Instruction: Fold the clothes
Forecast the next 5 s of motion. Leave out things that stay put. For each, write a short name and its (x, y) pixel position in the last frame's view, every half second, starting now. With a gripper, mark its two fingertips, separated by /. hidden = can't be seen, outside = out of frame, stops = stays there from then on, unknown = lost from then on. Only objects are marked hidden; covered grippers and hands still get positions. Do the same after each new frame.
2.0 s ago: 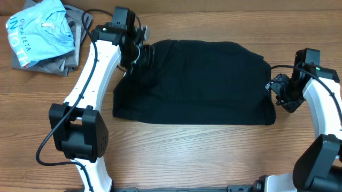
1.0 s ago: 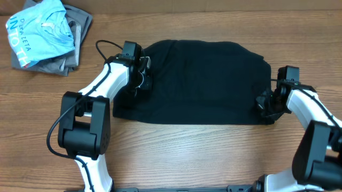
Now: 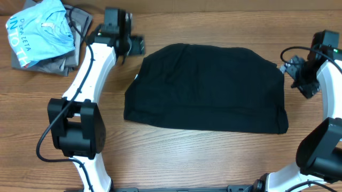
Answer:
black t-shirt: (206, 89) (206, 89) (204, 92) (199, 99) (193, 106) (189, 105) (188, 105) (187, 104) (186, 103) (185, 102) (184, 100)
robot's left gripper: (126, 44)/(145, 43) (153, 46)/(167, 49) (155, 62)/(161, 63) (141, 74)/(141, 74) (124, 91)/(124, 91) (114, 70)/(132, 65) (141, 57)/(158, 58) (148, 66)/(161, 71) (149, 63)/(153, 65) (149, 62)/(152, 63) (142, 51)/(142, 51)
robot's right gripper: (283, 72)/(301, 90) (260, 65)/(273, 75) (252, 84)/(257, 88) (249, 102)/(250, 103) (245, 118)/(246, 118) (248, 89)/(265, 103) (247, 77)/(265, 91) (247, 79)/(264, 91) (251, 88)/(254, 91) (248, 96)/(248, 96) (248, 96)/(248, 97)

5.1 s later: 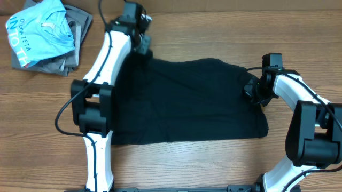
black t-shirt: (184, 100) (183, 99) (183, 98) (182, 96) (180, 93) stops
robot's left gripper: (138, 44)/(138, 44) (114, 37)/(123, 39) (126, 29)/(146, 34) (140, 44)/(143, 46) (127, 36)/(127, 36) (109, 30)/(128, 33) (121, 31)/(142, 35) (124, 43)/(144, 47) (122, 44)/(142, 48) (122, 45)/(141, 48) (122, 38)/(138, 41)
robot's right gripper: (248, 96)/(248, 97) (248, 96)/(248, 97) (248, 96)/(248, 97) (248, 97)/(248, 97) (250, 98)/(250, 98) (252, 84)/(259, 90) (252, 56)/(264, 63) (244, 65)/(254, 70) (241, 70)/(247, 73) (243, 71)/(243, 71) (253, 56)/(254, 56)

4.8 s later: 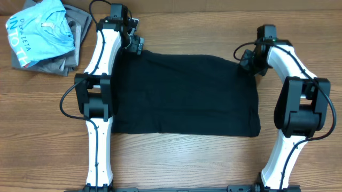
black t-shirt: (181, 93) (181, 91) (182, 89) (181, 89) (181, 89) (181, 89) (181, 92) (179, 97) (178, 102) (177, 106) (177, 109)
robot's left gripper: (123, 45)/(140, 48) (123, 39)/(136, 41) (120, 39)/(137, 43) (116, 35)/(135, 40) (120, 38)/(138, 42) (130, 47)/(134, 48) (129, 55)/(129, 55) (127, 65)/(127, 65) (122, 74)/(122, 74) (125, 104)/(125, 104) (117, 119)/(122, 118)
robot's right gripper: (247, 68)/(247, 68) (256, 54)/(257, 54) (259, 59)/(259, 59) (258, 62)/(259, 62) (256, 63)/(256, 63) (256, 63)/(256, 63) (260, 68)/(260, 68) (260, 83)/(261, 83) (267, 87)/(267, 87) (268, 92)/(269, 92) (265, 107)/(273, 110)

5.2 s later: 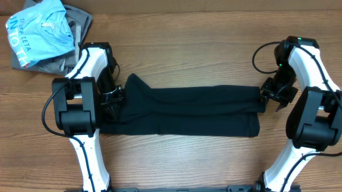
black t-shirt: (177, 109) (177, 109) (175, 110) (172, 112) (169, 113) (165, 113) (166, 115) (166, 115) (166, 115) (166, 115) (172, 107)
robot's left gripper: (117, 119)/(118, 119) (106, 86)/(131, 82) (115, 96)/(136, 94) (126, 103)/(126, 103) (116, 104)/(116, 104) (114, 106)/(114, 106) (106, 125)/(112, 124) (95, 125)/(105, 121) (86, 123)/(111, 115) (109, 112)/(109, 112) (119, 116)/(119, 116)
robot's right gripper: (267, 106)/(277, 111) (265, 102)/(281, 110) (265, 101)/(281, 109) (267, 101)/(279, 107) (273, 101)/(273, 101) (265, 98)/(266, 99) (263, 98)/(264, 98) (240, 97)/(241, 97) (223, 96)/(225, 97) (231, 104)/(231, 104) (241, 102)/(241, 102)

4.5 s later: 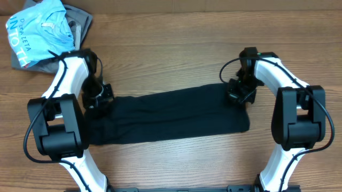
black t-shirt: (166, 115) (172, 106) (177, 98) (179, 93) (179, 93) (178, 94) (176, 95) (176, 98) (175, 101) stops
robot's left gripper: (110, 113)/(110, 113) (119, 115)/(119, 115) (113, 81)/(113, 81) (94, 63)/(99, 61) (118, 95)/(133, 92) (123, 96)/(124, 96) (122, 97)/(122, 97) (114, 109)/(114, 109) (103, 125)/(118, 121) (103, 99)/(113, 96) (131, 105)/(131, 105)
robot's right gripper: (232, 103)/(232, 104) (241, 102)/(241, 102) (244, 91)/(244, 91) (255, 78)/(256, 79) (255, 78)/(257, 80) (256, 79)/(256, 79) (247, 93)/(247, 93) (248, 94)/(248, 94) (259, 98)/(259, 98) (257, 86)/(260, 88) (240, 91)/(240, 91)

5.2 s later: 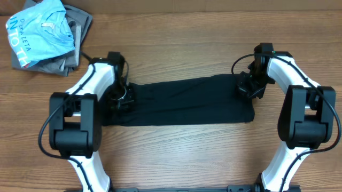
black t-shirt: (175, 102) (166, 96) (158, 94) (152, 94) (152, 94) (154, 94) (166, 93) (170, 92) (170, 92) (186, 92) (199, 91)
robot's left gripper: (127, 110)/(128, 110) (112, 94)/(112, 94) (84, 90)/(94, 85) (71, 85)/(94, 73) (73, 85)/(96, 72) stops
robot's right gripper: (239, 96)/(239, 96) (237, 89)/(237, 89) (244, 71)/(255, 77) (234, 82)/(252, 92) (219, 90)/(232, 100) (216, 100)/(216, 100) (236, 93)/(240, 98) (237, 83)/(249, 96) (233, 82)/(241, 90) (248, 89)/(248, 89) (269, 80)/(270, 80)

